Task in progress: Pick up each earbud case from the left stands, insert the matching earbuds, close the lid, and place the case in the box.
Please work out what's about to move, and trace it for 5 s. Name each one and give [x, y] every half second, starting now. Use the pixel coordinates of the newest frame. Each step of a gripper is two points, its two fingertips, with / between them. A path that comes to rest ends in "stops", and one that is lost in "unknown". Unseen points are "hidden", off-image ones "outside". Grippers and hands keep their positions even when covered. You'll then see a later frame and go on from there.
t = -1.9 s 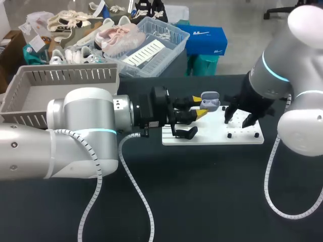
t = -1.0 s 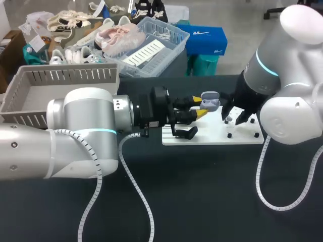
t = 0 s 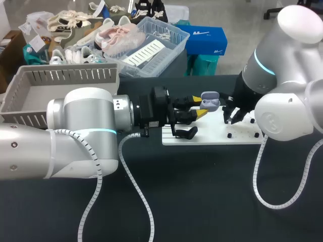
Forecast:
lavender earbud: [229, 119] [233, 118] [238, 117] [241, 117] [243, 117] [228, 107] [213, 102] [210, 102] stops
robot's right gripper: [228, 121]/[232, 122] [228, 120]/[233, 121] [234, 117]/[239, 118] [243, 118]/[248, 120] [241, 118]/[247, 119] [227, 108]/[232, 108] [215, 101]/[219, 100] [209, 102]/[214, 100] stops

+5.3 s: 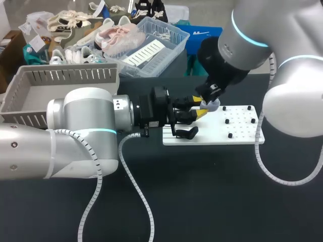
robot's right gripper: [207, 101]/[211, 99] [206, 104]/[210, 101] [202, 104]/[211, 100] [202, 104]/[212, 100] [202, 105]/[212, 100] [202, 105]/[212, 100] [203, 96]/[214, 91] [211, 80]/[223, 77] [212, 82]/[223, 80] [212, 89]/[223, 87] [214, 94]/[224, 91]

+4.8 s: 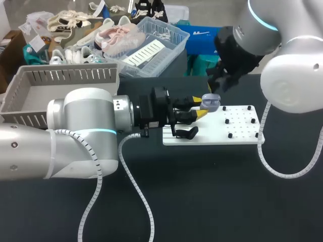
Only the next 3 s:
lavender earbud case: [210, 102] [201, 98] [192, 94] [168, 84] [142, 80] [123, 81] [104, 82]
robot's left gripper: [205, 103]/[207, 111] [205, 103]/[207, 111] [197, 96]/[199, 103] [163, 82]/[165, 89] [133, 75]/[136, 81] [115, 76]/[119, 82] [98, 83]/[102, 89]
robot's right gripper: [213, 91]/[224, 89] [215, 96]/[226, 94] [225, 106]/[237, 104] [233, 109]/[242, 104] [240, 109]/[248, 103] [234, 112]/[250, 99] [233, 113]/[251, 98]

